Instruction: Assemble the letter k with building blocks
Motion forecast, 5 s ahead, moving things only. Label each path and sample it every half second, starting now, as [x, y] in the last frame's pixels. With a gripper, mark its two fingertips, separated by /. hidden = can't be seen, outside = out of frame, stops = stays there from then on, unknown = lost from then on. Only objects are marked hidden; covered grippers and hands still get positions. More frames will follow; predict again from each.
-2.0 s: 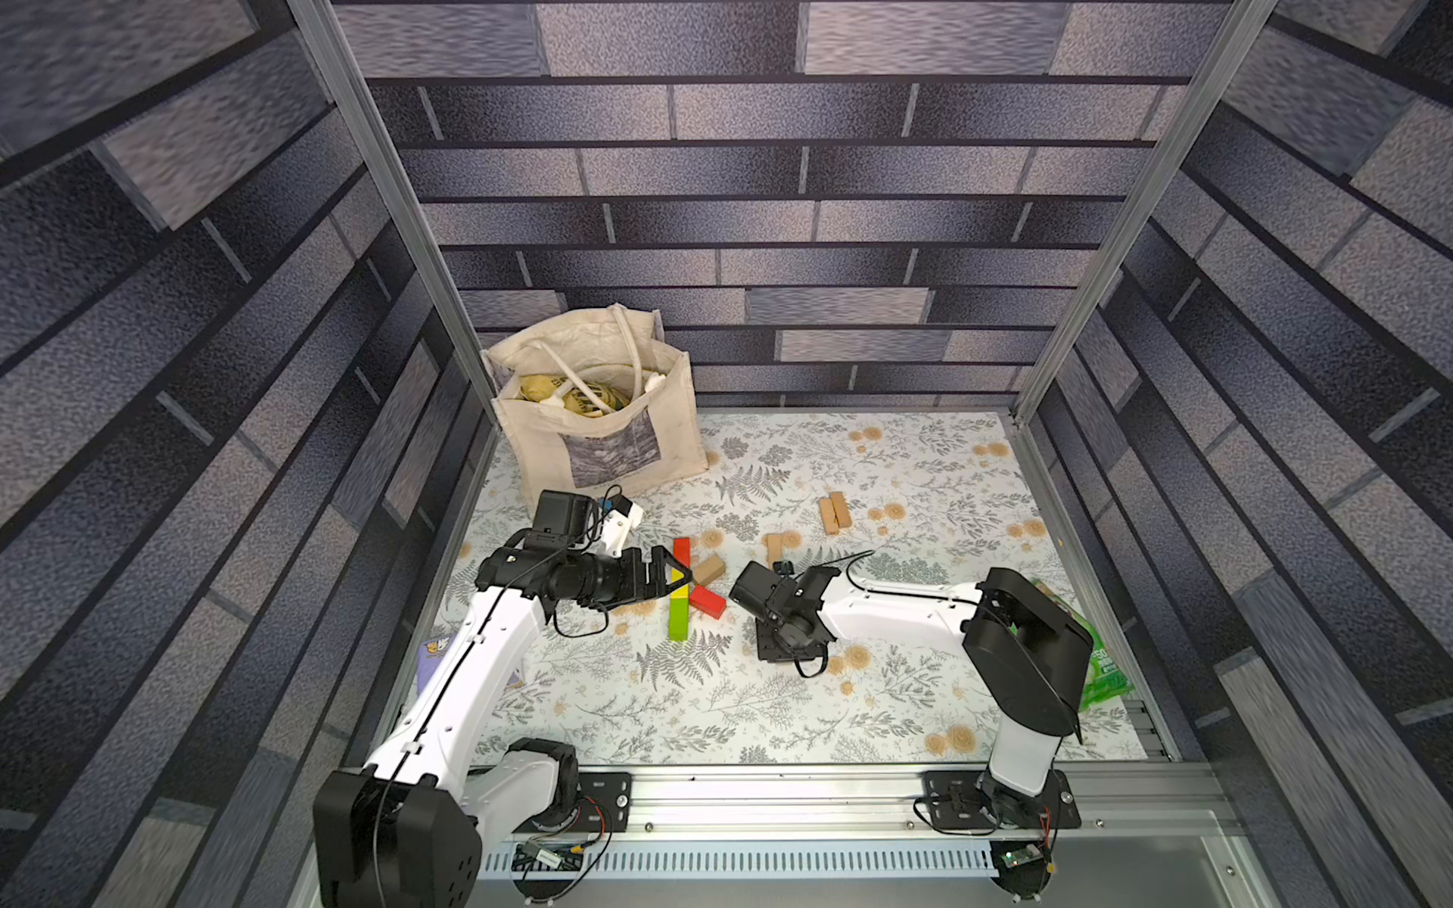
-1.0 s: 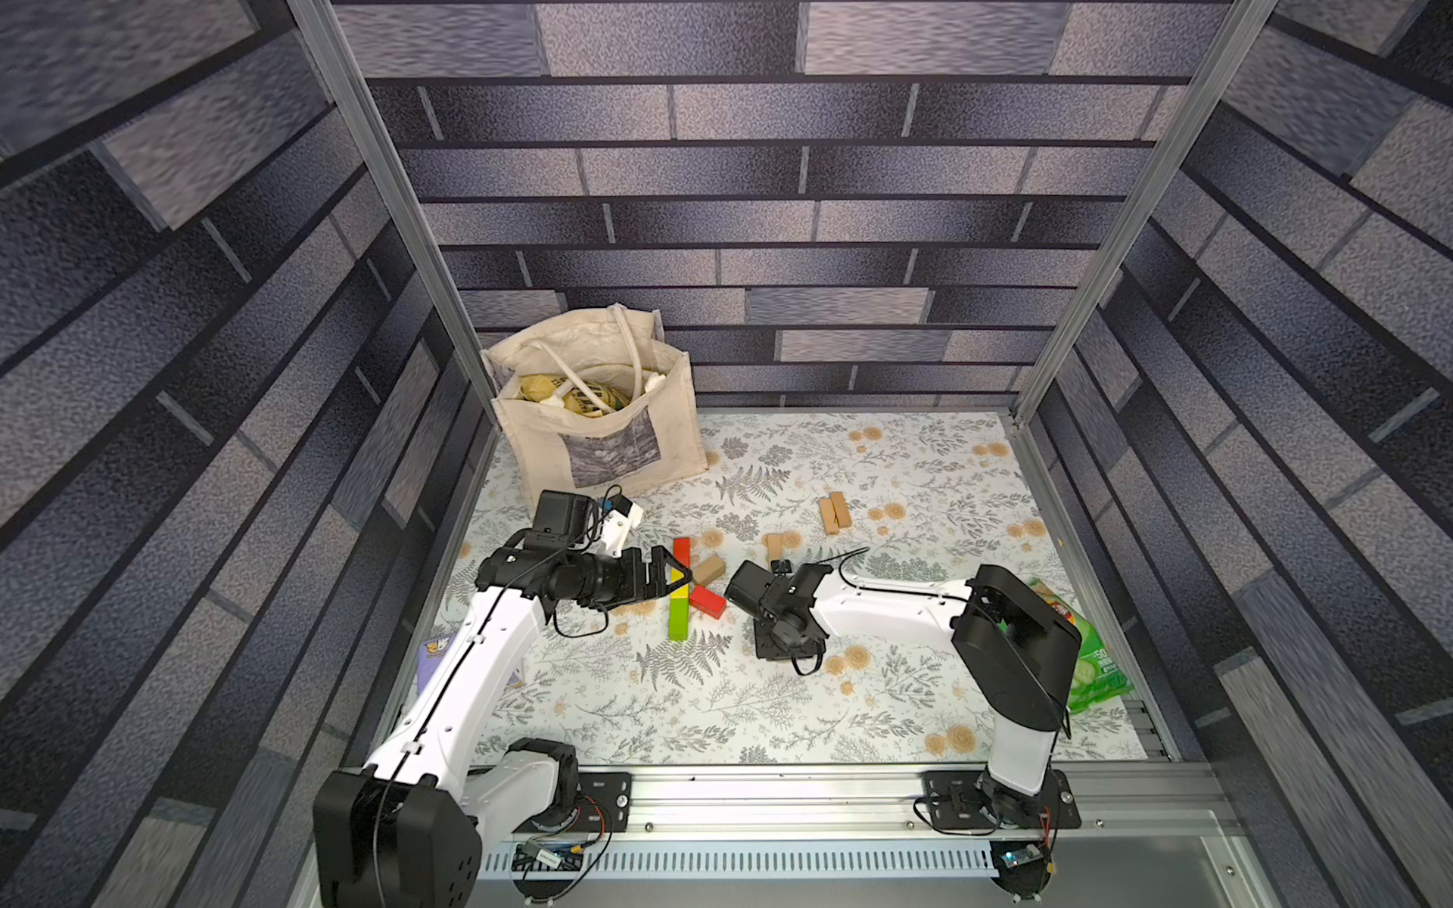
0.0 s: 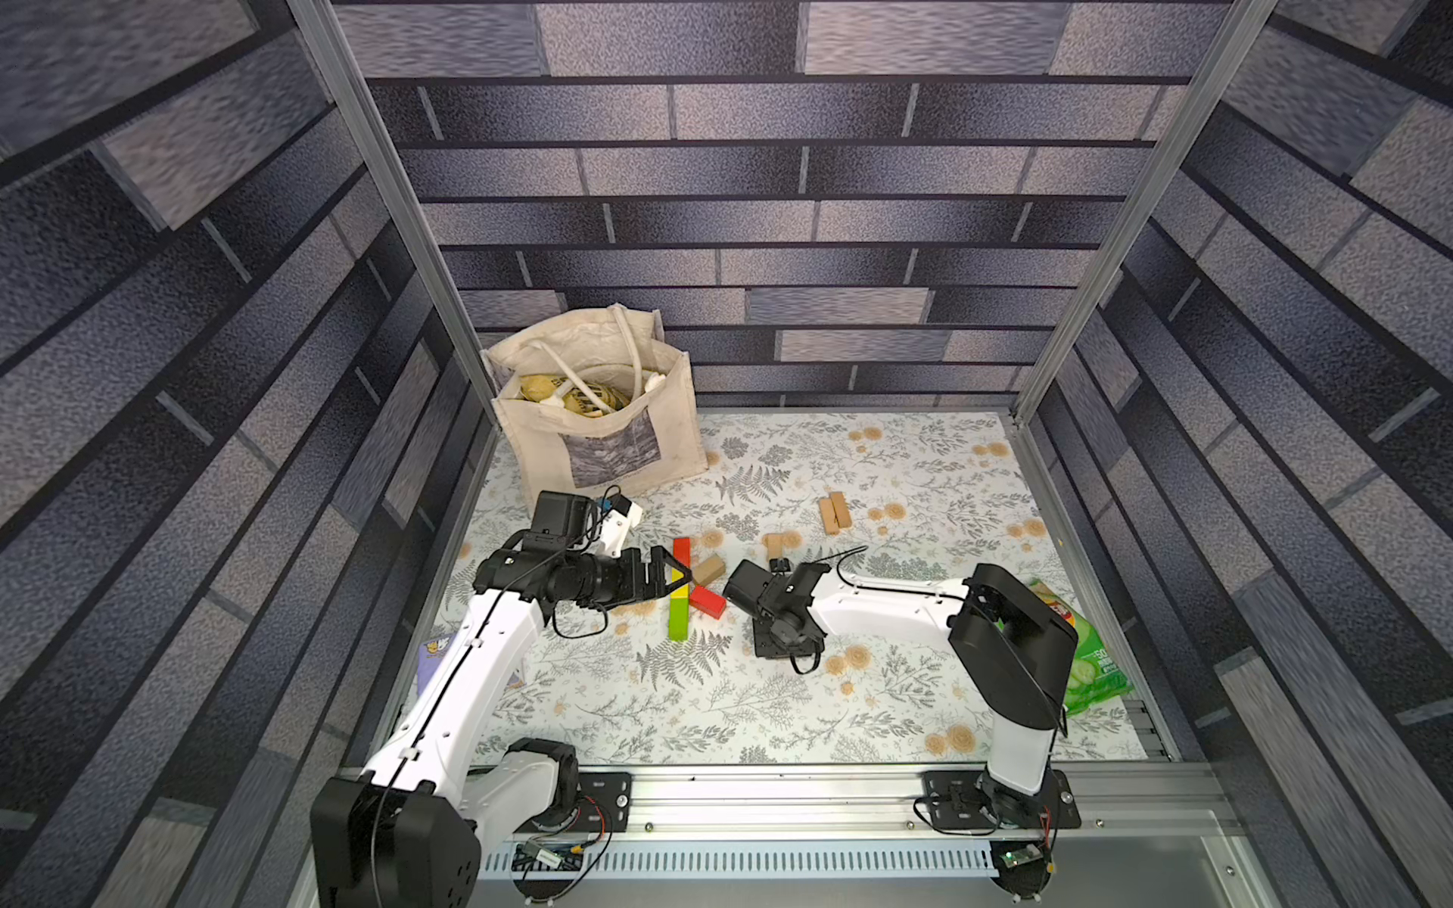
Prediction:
robot's right gripper: [774, 645]/[790, 644] [774, 644]/[791, 643] [773, 643]/[794, 642] [776, 641]/[794, 639] [774, 641]/[794, 638] [772, 639]/[791, 636] [773, 637]/[791, 635] [772, 634]/[789, 632] [773, 631]/[789, 629] [772, 631]/[790, 629] [763, 603]/[796, 601]

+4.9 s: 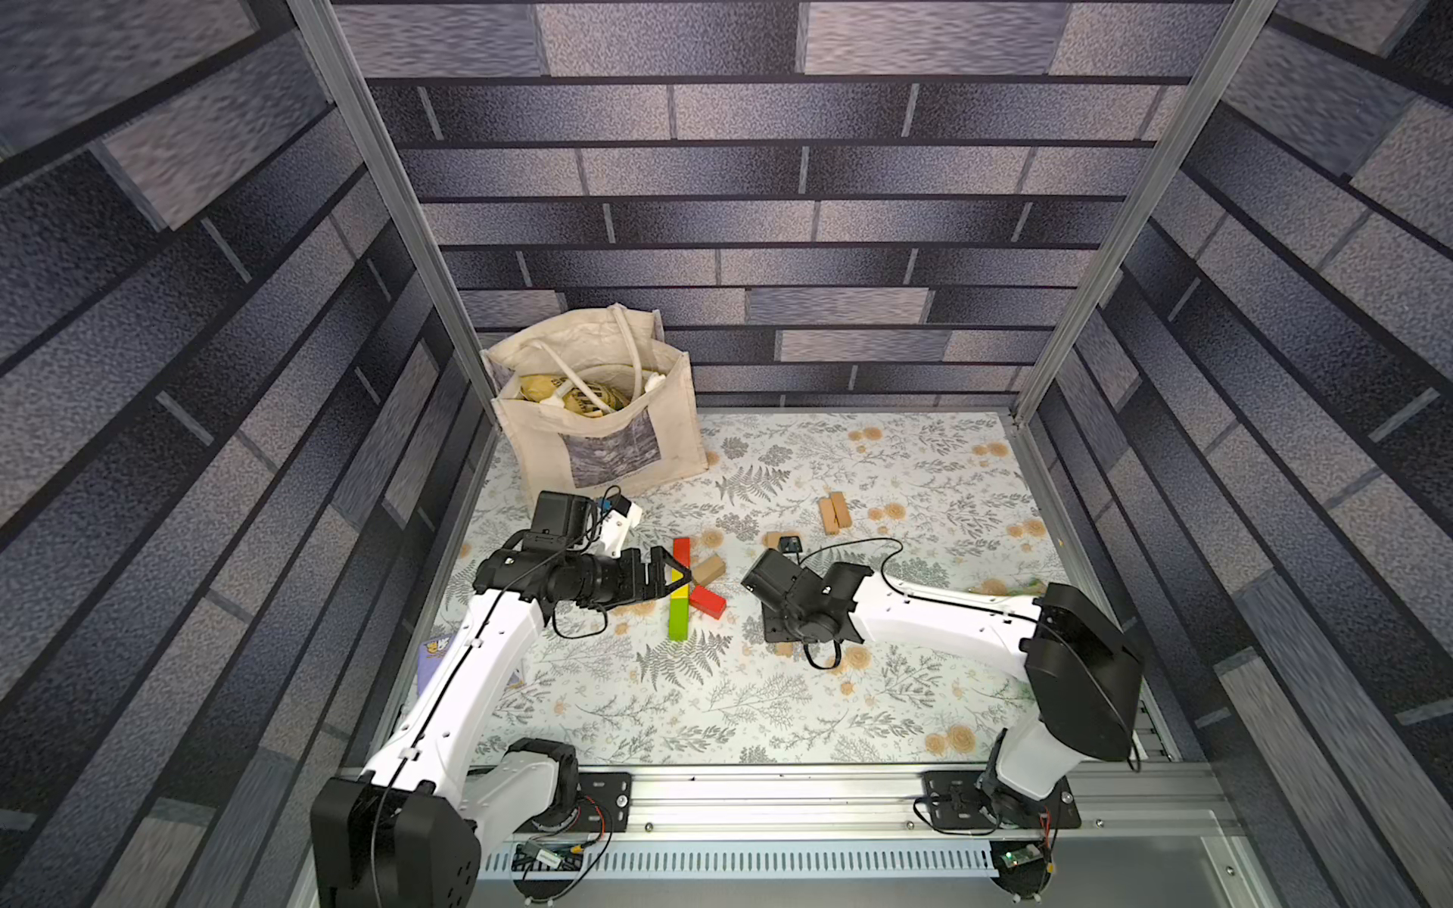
short wooden block: [826, 515] [826, 515] [826, 515] [826, 515] [826, 515] [826, 515] [826, 515] [828, 521] [835, 550] [842, 579] [840, 574]
robot's left gripper: [647, 588]/[689, 577] [655, 580]/[697, 577] [724, 532]/[772, 541] [740, 517]/[791, 523] [699, 506]/[746, 500] [704, 505]/[750, 498] [708, 509]/[753, 503] [709, 509]/[754, 504] [714, 511]/[758, 506] [729, 533]/[774, 540] [733, 535]/[779, 551]
robot's right gripper: [769, 620]/[797, 617] [780, 593]/[816, 589] [817, 507]/[848, 508] [819, 510]/[838, 510] [821, 519]/[838, 518] [823, 518]/[839, 517] [822, 520]/[838, 519] [823, 520]/[835, 519] [837, 547]/[849, 546] [839, 581]/[848, 584] [832, 563]/[856, 573]

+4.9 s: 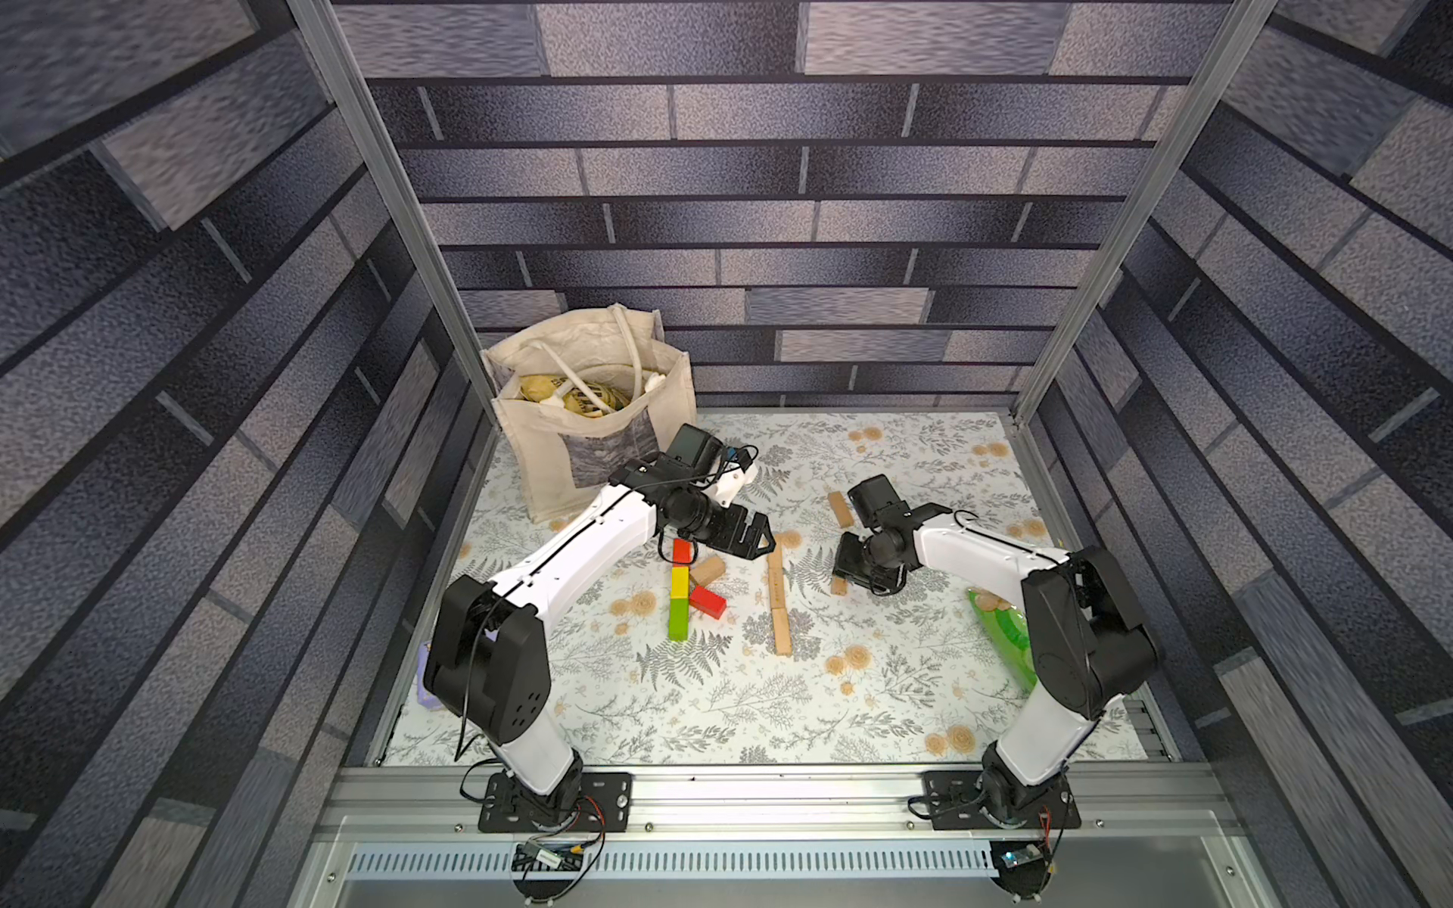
robot's left gripper: [728, 535]/[774, 548] [768, 538]/[816, 560] [814, 548]/[854, 564] [822, 557]/[856, 568] [823, 570]/[851, 578] [828, 567]/[852, 574] [829, 570]/[851, 577] [828, 572]/[842, 576] [830, 572]/[843, 578] [827, 570]/[838, 579] [815, 569]/[826, 578]
robot's right gripper: [833, 571]/[854, 580] [889, 544]/[918, 552] [890, 595]/[938, 614] [878, 618]/[918, 637] [873, 619]/[911, 639] [870, 619]/[907, 640] [868, 620]/[905, 640] [867, 620]/[903, 641] [868, 620]/[905, 641] [870, 607]/[909, 626] [869, 595]/[906, 614]

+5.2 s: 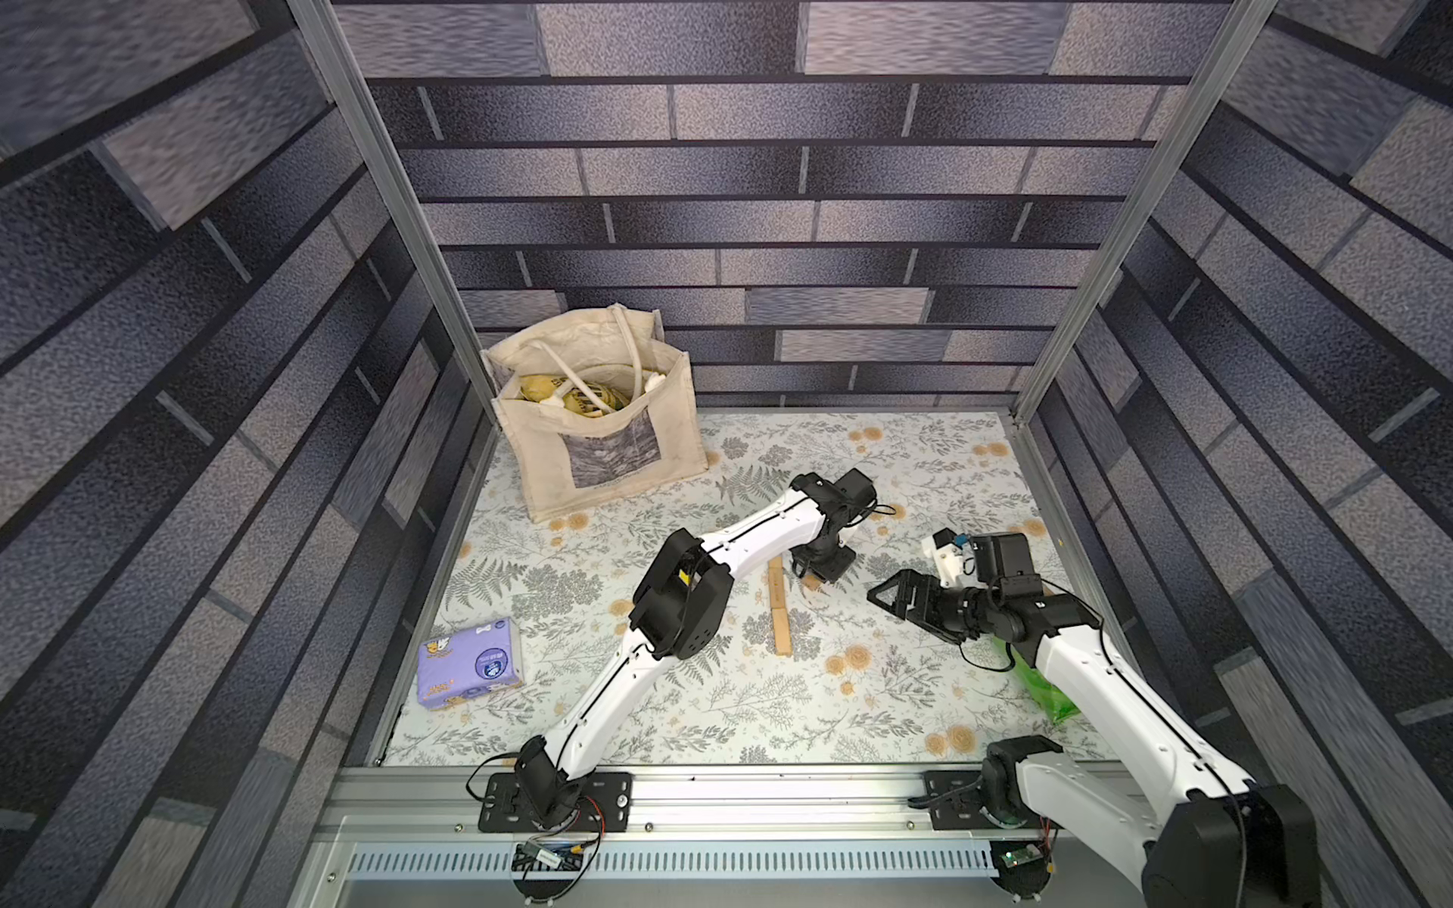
robot's left gripper: [816, 569]/[827, 578] [817, 571]/[828, 579] [815, 569]/[825, 579] [799, 566]/[808, 575] [800, 565]/[809, 574] [796, 562]/[807, 572] [798, 553]/[813, 569] [774, 537]/[775, 538] [762, 581]/[763, 581] stops
robot's right gripper: [869, 596]/[906, 615] [868, 593]/[904, 613] [867, 590]/[902, 611] [865, 590]/[900, 612] [858, 595]/[894, 615] [853, 596]/[891, 617] [849, 590]/[885, 609] [840, 588]/[876, 605] [830, 586]/[863, 598] stops

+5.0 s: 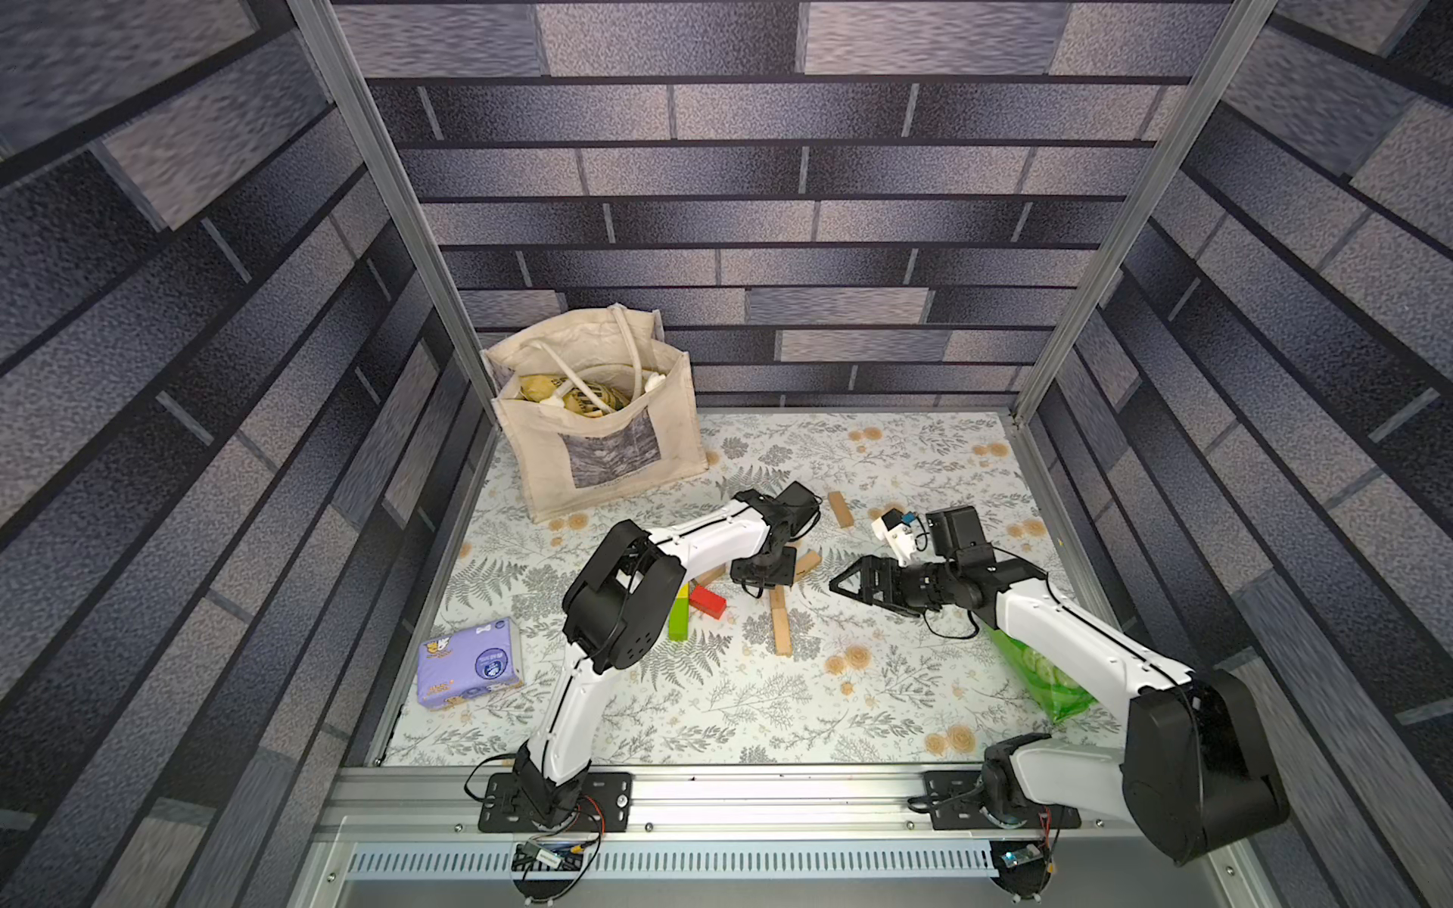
robot's left gripper: [763, 582]/[764, 582] [753, 579]/[761, 580] [746, 608]/[754, 608] [740, 621]/[750, 622] [737, 624]/[749, 624] [737, 623]/[750, 623] [738, 622]/[750, 622] [741, 595]/[753, 595] [726, 598]/[772, 603] [725, 603]/[780, 609] [730, 601]/[783, 607]
robot's right gripper: [830, 587]/[863, 597] [830, 589]/[863, 600] [816, 617]/[849, 630] [778, 628]/[811, 644] [764, 625]/[795, 642] [762, 621]/[791, 640] [765, 624]/[793, 643] [799, 637]/[814, 642] [798, 645]/[808, 647] [790, 639]/[798, 642] [798, 637]/[810, 639]

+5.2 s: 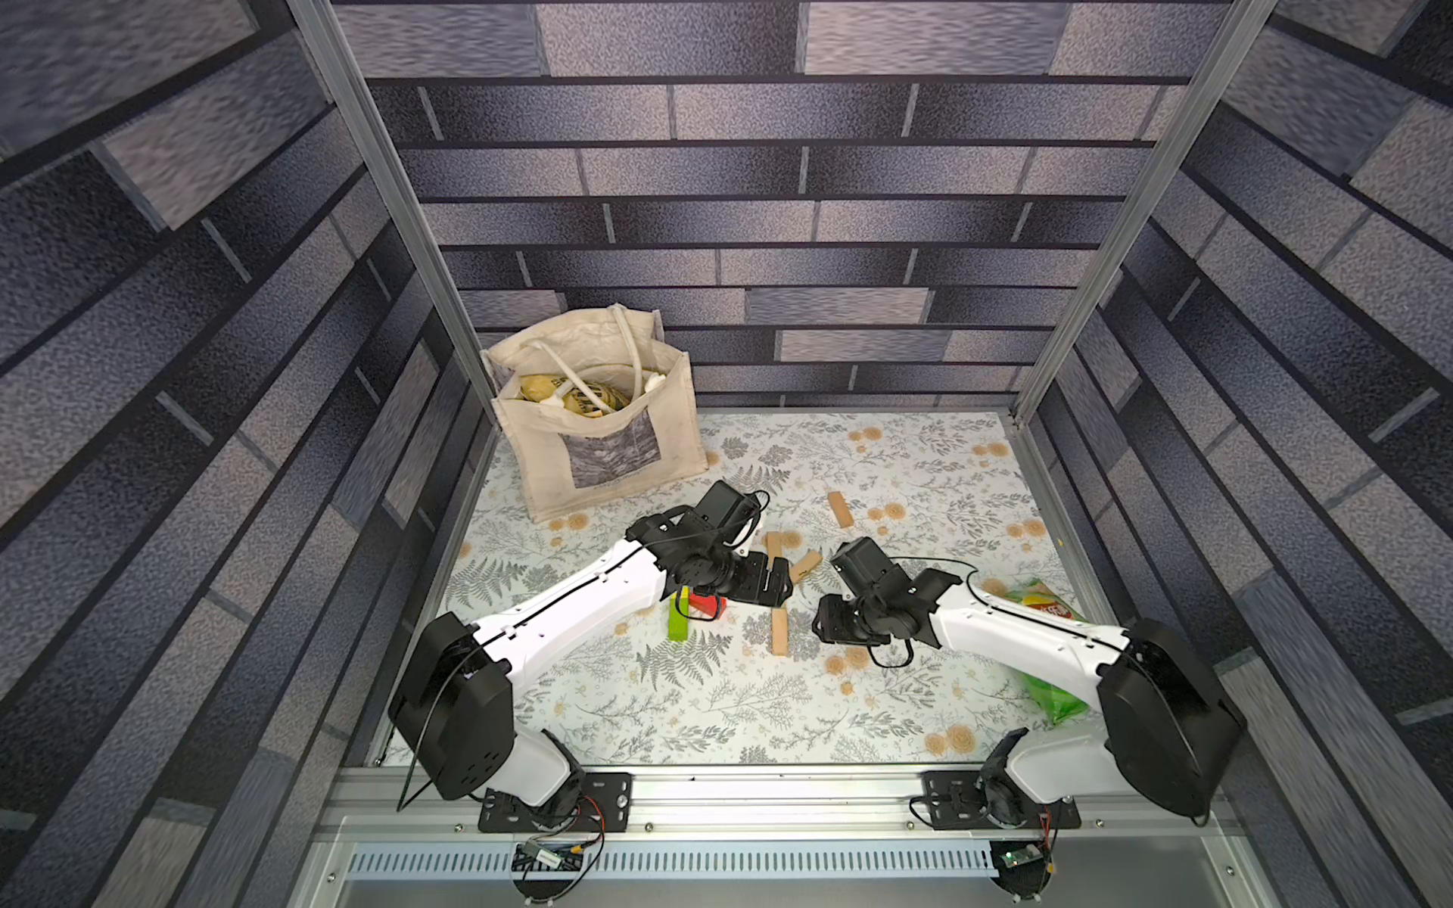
short wooden block: [840, 508] [840, 508] [840, 509] [844, 512] [857, 520] [871, 529] [854, 602] [841, 620] [827, 612] stops
robot's left gripper: [735, 583]/[789, 590] [763, 526]/[812, 541] [725, 524]/[773, 523] [729, 524]/[776, 523] [723, 535]/[771, 534] [722, 543]/[769, 543] [720, 558]/[766, 558] [709, 570]/[757, 569] [707, 565]/[755, 564] stops
robot's right gripper: [813, 626]/[838, 629] [857, 540]/[892, 552] [828, 492]/[855, 495] [832, 512]/[852, 513] [841, 515]/[853, 515] [864, 526]/[877, 526] [849, 622]/[863, 618] [837, 634]/[849, 628] [819, 621]/[830, 614] [815, 620]/[825, 612] [822, 627]/[846, 611]

